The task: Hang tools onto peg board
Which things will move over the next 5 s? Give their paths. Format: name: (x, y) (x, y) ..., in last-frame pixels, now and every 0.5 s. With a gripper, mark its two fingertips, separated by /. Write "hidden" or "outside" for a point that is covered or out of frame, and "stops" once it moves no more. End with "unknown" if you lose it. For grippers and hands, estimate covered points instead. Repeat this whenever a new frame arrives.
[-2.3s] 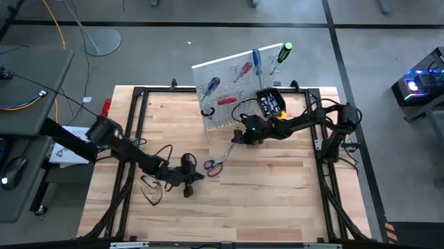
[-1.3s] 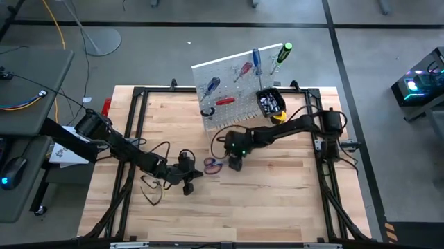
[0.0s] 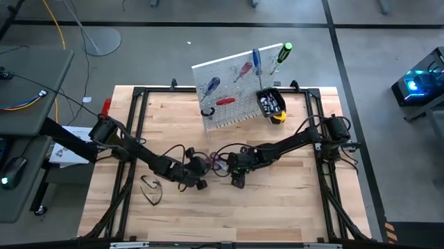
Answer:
red and blue scissors: (221, 163) (220, 163) (219, 163) (217, 163) (218, 163) (219, 163) (219, 164) (216, 165) (213, 168) (214, 166) (222, 166)
robot's left gripper: (210, 165)/(210, 165) (208, 161)/(208, 161) (210, 165)/(210, 165) (205, 172)/(205, 172) (208, 172)/(208, 172) (213, 163)/(213, 163) (209, 169)/(209, 169) (206, 168)/(206, 168) (207, 169)/(207, 169) (207, 170)/(207, 170) (208, 177)/(208, 177)
robot's right gripper: (231, 176)/(234, 167) (229, 172)/(232, 163) (226, 161)/(230, 152) (231, 164)/(235, 155) (231, 164)/(235, 155) (229, 161)/(233, 152) (231, 163)/(235, 154) (234, 175)/(237, 166) (230, 177)/(233, 170) (225, 173)/(225, 173) (233, 169)/(233, 169)

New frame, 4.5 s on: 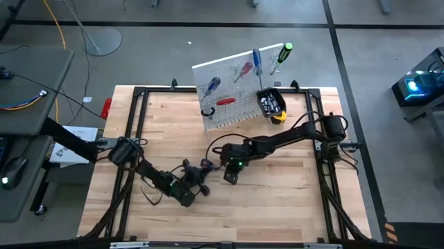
red and blue scissors: (214, 166) (222, 166) (229, 131) (225, 109) (223, 105) (222, 106) (224, 116) (230, 124) (237, 129) (242, 129) (263, 119)
robot's left gripper: (207, 170)/(207, 170) (208, 177)/(208, 177) (195, 141)/(196, 143) (203, 113)/(203, 117) (223, 111)/(224, 116) (227, 100)/(228, 106) (228, 114)/(229, 115) (234, 124)/(234, 126) (241, 129)/(241, 131) (241, 129)/(242, 132) (216, 138)/(218, 145)
robot's right gripper: (225, 173)/(225, 173) (233, 169)/(233, 169) (250, 145)/(250, 145) (234, 123)/(234, 123) (229, 118)/(229, 118) (229, 123)/(229, 123) (236, 128)/(237, 122) (236, 124)/(238, 116) (232, 128)/(233, 118) (232, 123)/(232, 122) (266, 106)/(266, 105)

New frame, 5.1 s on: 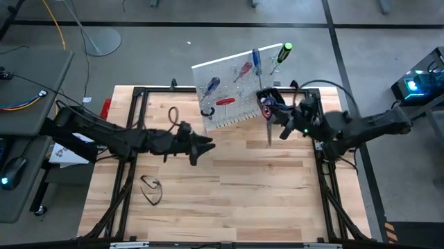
red and blue scissors: (268, 116) (268, 102) (246, 103) (250, 95) (247, 92) stops
robot's left gripper: (214, 140)/(216, 145) (206, 134)/(208, 138) (206, 134)/(208, 139) (206, 138)/(208, 142) (206, 138)/(208, 143) (206, 138)/(208, 143) (205, 139)/(207, 144) (203, 160)/(203, 166) (159, 194)/(162, 198) (155, 200)/(161, 203) (151, 193)/(157, 195)
robot's right gripper: (269, 106)/(269, 105) (273, 91)/(273, 90) (245, 97)/(245, 95) (250, 92)/(250, 91) (249, 88)/(249, 86) (244, 86)/(244, 85) (243, 87)/(243, 81) (253, 88)/(253, 81) (262, 98)/(260, 91) (260, 104)/(258, 97) (260, 103)/(258, 96)

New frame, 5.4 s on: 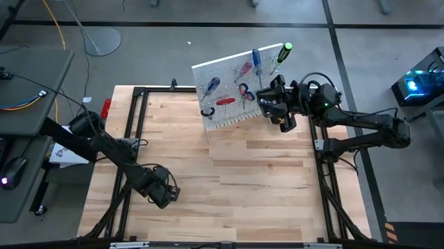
safety glasses: (155, 190) (177, 172) (199, 154) (219, 132) (223, 132) (225, 146) (228, 143) (231, 138) (234, 140) (240, 129) (248, 110)
robot's left gripper: (160, 191)/(166, 193) (179, 196)/(179, 196) (200, 173)/(200, 173) (219, 148)/(219, 148) (223, 151)/(223, 151) (221, 166)/(221, 166) (233, 143)/(233, 143) (233, 144)/(233, 144) (233, 143)/(233, 143) (224, 144)/(224, 144) (223, 132)/(224, 134)
robot's right gripper: (260, 102)/(258, 96) (275, 99)/(272, 92) (268, 132)/(265, 127) (250, 147)/(248, 143) (238, 139)/(235, 135) (238, 152)/(236, 142) (237, 138)/(238, 126) (236, 133)/(239, 122) (235, 128)/(235, 127) (252, 118)/(252, 118) (256, 96)/(256, 95)

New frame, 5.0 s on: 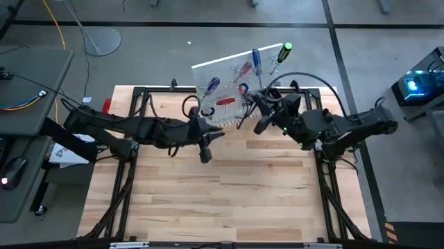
safety glasses: (248, 110) (244, 95) (236, 99) (236, 99) (235, 99) (234, 101) (230, 120) (219, 127) (228, 128) (235, 127) (239, 124)
robot's left gripper: (223, 132)/(224, 134) (220, 112)/(225, 126) (221, 108)/(227, 121) (219, 101)/(226, 112) (225, 109)/(228, 115) (225, 110)/(226, 112) (221, 125)/(222, 127) (201, 132)/(201, 133) (205, 137)/(202, 138) (213, 127)/(211, 127) (218, 124)/(216, 124)
robot's right gripper: (256, 96)/(256, 95) (254, 85)/(254, 85) (243, 92)/(243, 92) (242, 91)/(242, 91) (242, 91)/(242, 91) (240, 91)/(241, 91) (246, 99)/(249, 96) (253, 135)/(251, 127) (248, 134)/(244, 123) (265, 137)/(258, 125) (263, 132)/(256, 119)

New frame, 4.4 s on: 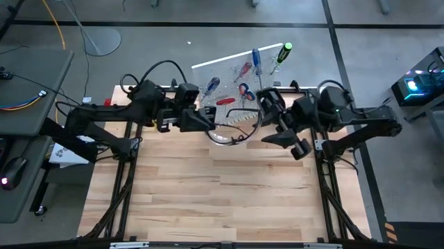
safety glasses: (234, 128) (238, 125) (242, 122) (247, 120) (258, 122) (268, 125) (273, 119) (276, 117) (269, 115) (265, 113) (264, 113)
robot's left gripper: (213, 129)/(211, 129) (217, 126)/(215, 127) (224, 116)/(222, 116) (228, 121)/(226, 121) (215, 170)/(214, 171) (204, 188)/(204, 188) (203, 184)/(203, 184) stops
robot's right gripper: (261, 138)/(254, 126) (261, 130)/(256, 117) (261, 133)/(256, 123) (263, 130)/(262, 129) (268, 144)/(268, 144) (263, 144)/(263, 144) (266, 126)/(266, 125) (267, 121)/(267, 121) (262, 122)/(262, 122) (259, 121)/(259, 121) (259, 120)/(259, 119)

